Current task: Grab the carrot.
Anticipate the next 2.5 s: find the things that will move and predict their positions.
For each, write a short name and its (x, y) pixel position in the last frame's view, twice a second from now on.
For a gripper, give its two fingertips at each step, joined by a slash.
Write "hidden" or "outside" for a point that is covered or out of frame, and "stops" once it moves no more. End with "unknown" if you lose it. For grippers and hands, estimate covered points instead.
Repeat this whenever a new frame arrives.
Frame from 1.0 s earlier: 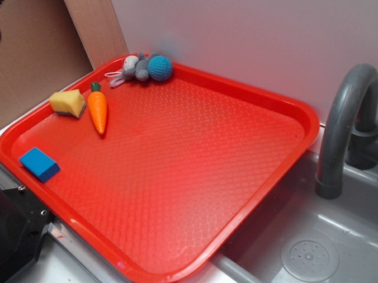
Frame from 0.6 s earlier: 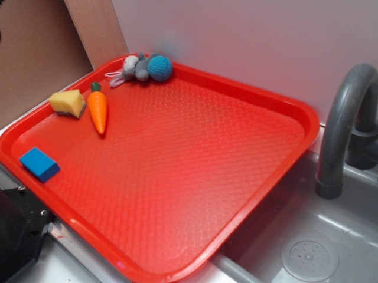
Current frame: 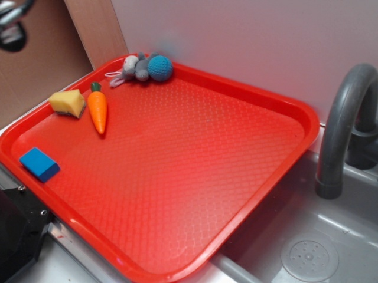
orange toy carrot: (98, 108) (98, 108) (98, 108) (100, 107) (109, 100) (92, 100)
robot's right gripper: outside/(19, 43) (8, 46)/(56, 37) (40, 83)/(83, 72) (82, 108)/(121, 103) (93, 111)/(120, 109) (82, 98)/(109, 100)

